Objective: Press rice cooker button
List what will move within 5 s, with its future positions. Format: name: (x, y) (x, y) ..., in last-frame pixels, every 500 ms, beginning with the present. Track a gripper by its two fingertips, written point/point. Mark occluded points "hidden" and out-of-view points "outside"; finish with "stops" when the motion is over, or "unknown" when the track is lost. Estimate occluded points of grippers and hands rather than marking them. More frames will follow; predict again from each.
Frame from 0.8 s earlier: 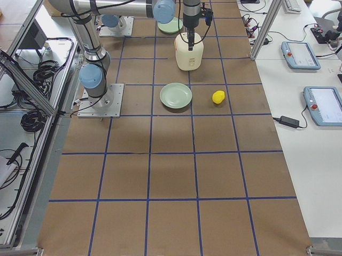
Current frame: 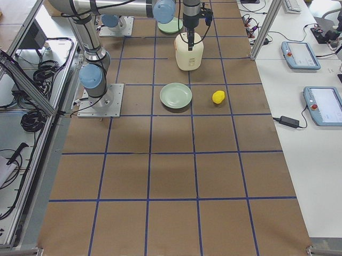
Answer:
black robot gripper: (190, 51)/(190, 50) (192, 48)/(192, 47) (193, 45)/(193, 44) (194, 43)/(194, 42) (196, 43)/(196, 42) (197, 44)/(197, 43) (196, 44)/(196, 43) (195, 44)/(195, 43) (194, 45)/(194, 44) stops

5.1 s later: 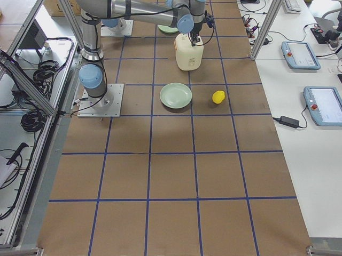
black robot gripper: (193, 46)/(193, 45) (193, 45)/(193, 44) (193, 44)/(193, 43) (194, 44)/(194, 43) (197, 45)/(197, 44) (201, 45)/(201, 44) (203, 46)/(203, 45) stops

